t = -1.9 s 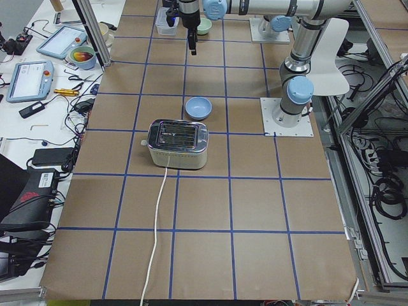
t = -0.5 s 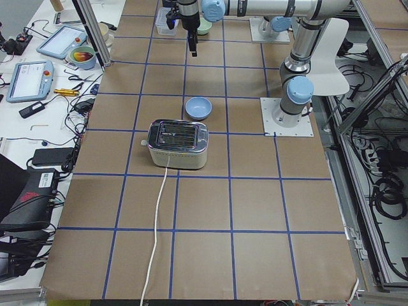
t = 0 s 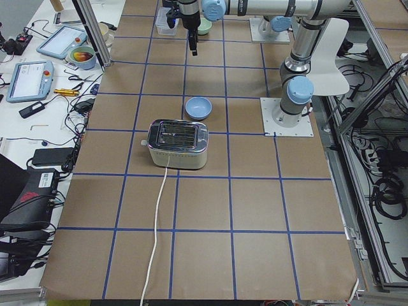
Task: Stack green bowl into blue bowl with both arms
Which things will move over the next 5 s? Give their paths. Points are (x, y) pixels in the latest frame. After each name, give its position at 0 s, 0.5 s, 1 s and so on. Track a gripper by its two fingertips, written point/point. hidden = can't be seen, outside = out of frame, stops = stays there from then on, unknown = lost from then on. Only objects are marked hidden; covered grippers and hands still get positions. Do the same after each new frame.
blue bowl: (198, 108) (198, 108) (198, 108) (198, 108) (198, 108) (198, 108) (198, 108) (198, 108) (195, 107) (189, 98) (186, 85)
robot's left gripper: (195, 56)/(196, 43) (195, 56)/(196, 43) (193, 60)/(194, 48) (188, 83)/(188, 70) (192, 101)/(190, 88) (195, 111)/(193, 98) (197, 119)/(196, 106) (199, 121)/(199, 112) (197, 117)/(197, 117) (190, 110)/(190, 109) (184, 87)/(184, 86)

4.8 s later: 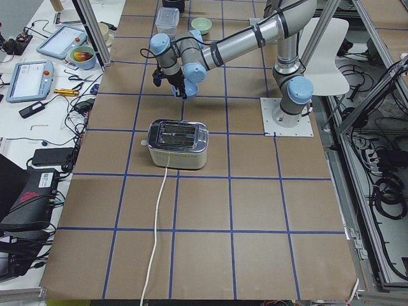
blue bowl: (185, 89) (187, 79) (190, 68) (192, 57) stops
robot's left gripper: (186, 98)/(186, 97) (184, 74)/(184, 74) (191, 65)/(190, 65) (195, 64)/(195, 63) (188, 66)/(187, 58) (178, 69)/(179, 57) (175, 73)/(177, 60) stops
robot's right gripper: outside outside outside outside outside (202, 7)/outside (197, 22)/(197, 12) (199, 32)/(200, 21) (200, 33)/(201, 25) (199, 27)/(199, 27) (192, 17)/(192, 16)

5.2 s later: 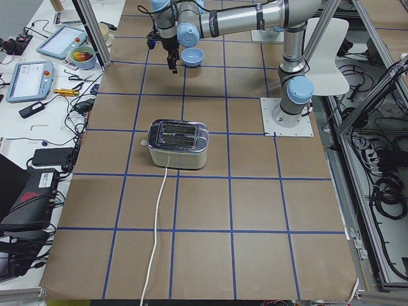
green bowl: hidden hidden hidden (193, 46) (192, 50) (192, 54) stops
robot's left gripper: (176, 73)/(178, 61) (174, 74)/(177, 62) (174, 77)/(176, 64) (175, 77)/(177, 65) (175, 77)/(177, 65) (175, 76)/(177, 64) (180, 65)/(181, 53) (192, 56)/(194, 44) (196, 52)/(199, 40) stops
robot's right gripper: (188, 17)/(188, 16) (188, 31)/(188, 31) (189, 48)/(189, 47) (191, 54)/(192, 53) (191, 57)/(193, 52) (189, 48)/(192, 38) (192, 17)/(193, 7) (200, 1)/outside outside stops

